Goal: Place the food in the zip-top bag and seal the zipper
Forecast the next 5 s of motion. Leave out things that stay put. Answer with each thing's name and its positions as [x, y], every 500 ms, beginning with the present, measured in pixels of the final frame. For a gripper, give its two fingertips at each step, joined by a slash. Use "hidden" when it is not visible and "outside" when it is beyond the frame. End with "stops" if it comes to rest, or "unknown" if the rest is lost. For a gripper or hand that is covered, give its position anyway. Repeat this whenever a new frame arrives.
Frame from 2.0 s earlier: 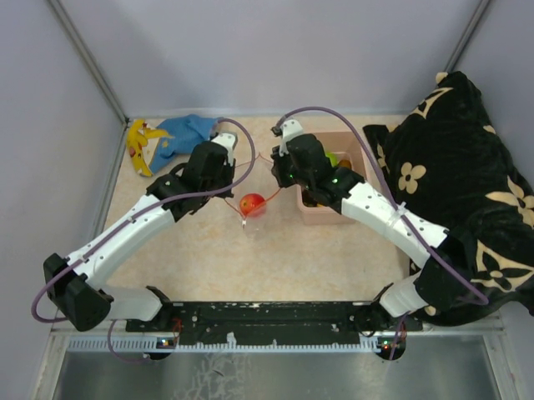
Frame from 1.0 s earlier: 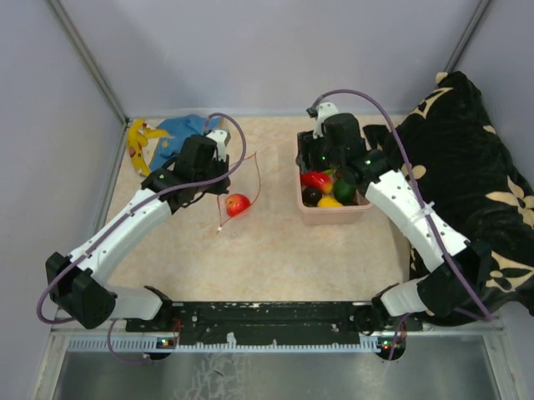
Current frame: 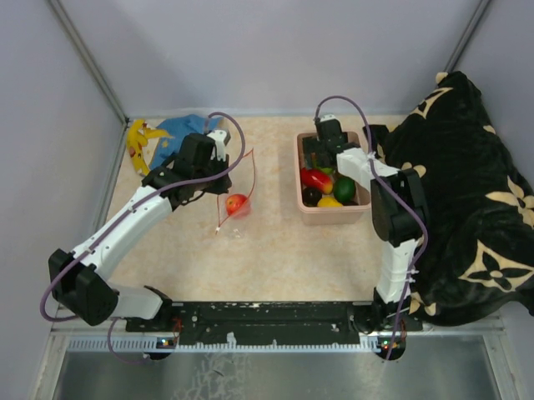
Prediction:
green apple: [325, 162] [324, 163] [324, 164] [326, 164] [328, 161] [305, 162] [261, 170] [248, 178] [249, 187] [249, 195] [249, 201]
robot's right gripper: [312, 163]/[337, 160] [312, 160]/[335, 157] [313, 164]/[335, 160] [317, 166]/[339, 162] [315, 155]/[340, 150] [286, 154]/[311, 144] [248, 174]/[268, 161] [236, 177]/[252, 168] [240, 181]/[259, 173] [239, 187]/[260, 178] [239, 180]/[261, 169]

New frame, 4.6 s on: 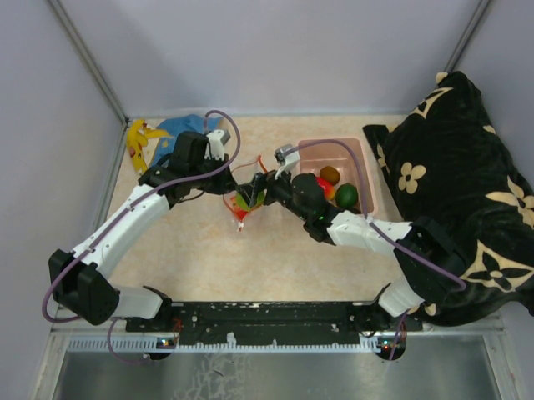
clear zip-top bag with orange zipper: [246, 193] [246, 193] [246, 193] [247, 191] [249, 190] [251, 188] [257, 190] [261, 192] [256, 192] stops
red apple: [241, 207] [241, 206] [241, 206] [245, 206] [249, 207] [253, 207] [260, 207] [266, 206] [269, 207] [264, 206] [258, 204]
green apple: [249, 198] [249, 202] [249, 205] [253, 201] [256, 197] [260, 193] [261, 199] [260, 204] [253, 203] stops
robot's left gripper: [237, 186]/[237, 186] [237, 186]/[237, 186] [236, 185]/[236, 185] [233, 183]/[233, 183] [230, 177]/[230, 177] [229, 183]/[230, 183] [229, 166]/[237, 167] [235, 163]/[247, 165] [229, 162]/[242, 164] [238, 162]/[242, 162] [235, 161]/[235, 161]
robot's right gripper: [237, 186]/[259, 176] [244, 173]/[267, 164] [261, 178]/[266, 176] [267, 162]/[267, 162] [266, 160]/[266, 160] [260, 166]/[260, 166] [254, 164]/[254, 164] [253, 165]/[253, 165] [252, 166]/[253, 166] [252, 168]/[252, 168] [255, 181]/[266, 177]

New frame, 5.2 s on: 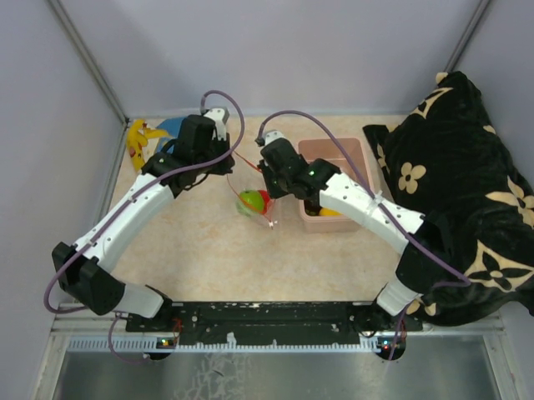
clear zip-top bag with orange zipper: [254, 190] [255, 189] [257, 187] [256, 185] [246, 193] [236, 201] [234, 203] [234, 204] [233, 202] [232, 198] [231, 195]
red apple: [260, 201] [266, 198] [272, 196] [268, 191] [255, 194] [242, 197] [241, 197] [240, 197] [241, 195] stops
green apple: [250, 202] [257, 205] [263, 207] [265, 208] [249, 211] [232, 214] [231, 215] [230, 217] [228, 215] [227, 212] [226, 210]
robot's left gripper: [233, 162]/[233, 162] [224, 159]/[224, 159] [228, 171]/[228, 171] [223, 165]/[223, 165] [221, 165]/[221, 165] [220, 166]/[220, 166] [222, 171]/[222, 171] [223, 172]/[223, 172] [219, 170]/[219, 170] [221, 165]/[221, 165] [228, 160]/[228, 160]
robot's right gripper: [268, 189]/[270, 188] [272, 179]/[272, 179] [270, 193]/[274, 191] [270, 180]/[270, 180] [262, 188]/[272, 183] [298, 173]/[318, 168] [319, 194]/[343, 190] [316, 200]/[340, 196] [316, 198]/[340, 195] [309, 219]/[332, 215] [306, 192]/[326, 187]

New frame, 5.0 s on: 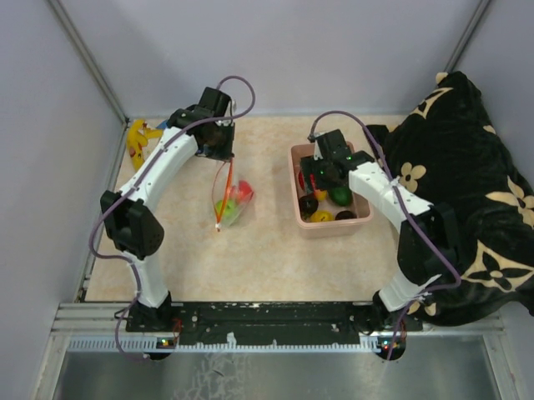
clear zip-top bag with orange zipper: [231, 195] [237, 196] [239, 187] [238, 190] [239, 183] [248, 182] [250, 183] [253, 185] [256, 187] stops
red apple: [241, 192] [243, 193] [238, 191] [242, 196] [244, 187] [252, 188] [253, 189] stops
green apple: [226, 210] [231, 211] [233, 208] [233, 212] [234, 204] [244, 205] [246, 206] [249, 208] [251, 209] stops
red and yellow mango: [313, 185] [315, 184] [316, 184] [316, 185] [321, 170] [305, 151] [289, 155] [276, 164] [263, 173] [262, 183] [259, 197]
robot's left gripper: [230, 161]/[230, 161] [237, 160]/[237, 160] [227, 154]/[227, 154] [230, 156]/[230, 156] [235, 150]/[235, 150] [242, 150]/[242, 150] [245, 151]/[245, 151] [249, 153]/[249, 153] [253, 155]/[253, 155] [254, 158]/[254, 158] [251, 160]/[251, 160]
robot's right gripper: [306, 190]/[326, 185] [301, 176]/[321, 170] [303, 184]/[321, 177] [305, 187]/[322, 181] [308, 170]/[327, 164] [292, 147]/[313, 142] [255, 155]/[275, 147] [242, 165]/[261, 155] [248, 171]/[267, 161] [248, 176]/[268, 167] [250, 181]/[275, 169]

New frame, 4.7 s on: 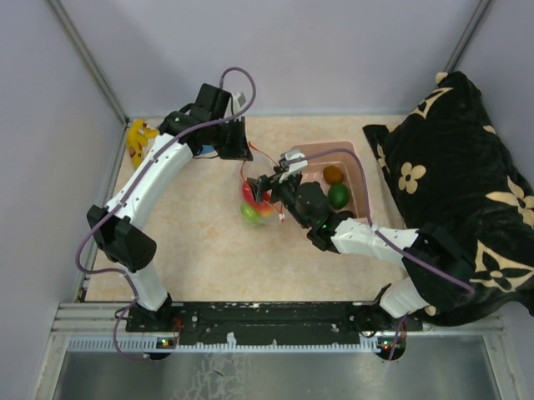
clear zip-top bag with orange zipper: [259, 188] [258, 188] [257, 188] [256, 187] [255, 186] [251, 185] [246, 185] stops
red apple: [254, 193] [253, 192] [252, 190] [251, 190] [253, 195] [247, 195] [238, 193] stops
robot's left gripper: [252, 158]/[252, 158] [250, 161]/[250, 161] [248, 159]/[248, 159] [247, 159]/[247, 159] [238, 158]/[238, 158] [226, 160]/[226, 160] stops
robot's right gripper: [248, 178]/[273, 167] [254, 175]/[279, 163] [271, 205]/[292, 194] [267, 225]/[284, 213] [271, 208]/[272, 207] [267, 201]/[268, 200] [270, 207]/[276, 202] [275, 182]/[292, 171] [318, 183]/[341, 177] [325, 196]/[350, 193] [326, 197]/[348, 195]

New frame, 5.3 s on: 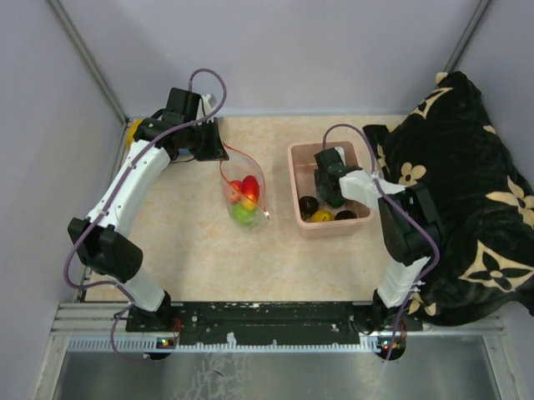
clear zip-top bag with orange zipper: [244, 186] [244, 186] [244, 186] [245, 187] [245, 187] [245, 188] [246, 188] [247, 189] [249, 189] [255, 189] [263, 193]
red apple: [236, 191] [236, 191] [237, 191] [237, 192] [237, 193] [236, 193] [235, 193] [234, 193] [237, 194] [248, 198] [259, 199]
green apple: [245, 212] [245, 212] [245, 212] [245, 213] [245, 213] [246, 214] [247, 215] [247, 216] [252, 217] [266, 217] [278, 223]
red and yellow mango: [249, 193] [250, 193] [251, 193] [251, 194] [251, 194] [252, 194] [254, 195] [255, 195] [257, 194] [266, 195] [282, 199]
dark green avocado: [335, 195] [332, 184] [320, 166] [297, 160] [264, 164] [241, 175] [242, 201] [244, 211] [249, 212] [260, 214] [264, 217]
robot's left gripper: [228, 158]/[228, 158] [229, 158]/[229, 158] [229, 158]/[229, 158] [229, 158]/[229, 158] [230, 159]/[230, 159] [231, 160]/[231, 160] [232, 161]/[232, 161] [232, 161]/[232, 161] [231, 160]/[231, 160] [230, 163]/[230, 163] [229, 169]/[229, 169]
robot's right gripper: [327, 198]/[346, 196] [328, 186]/[348, 184] [313, 166]/[335, 162] [272, 159]/[293, 147] [233, 168]/[251, 152] [230, 178]/[247, 164] [229, 177]/[250, 162] [239, 179]/[261, 164] [261, 188]/[278, 180] [262, 176]/[262, 176] [268, 185]/[268, 185]

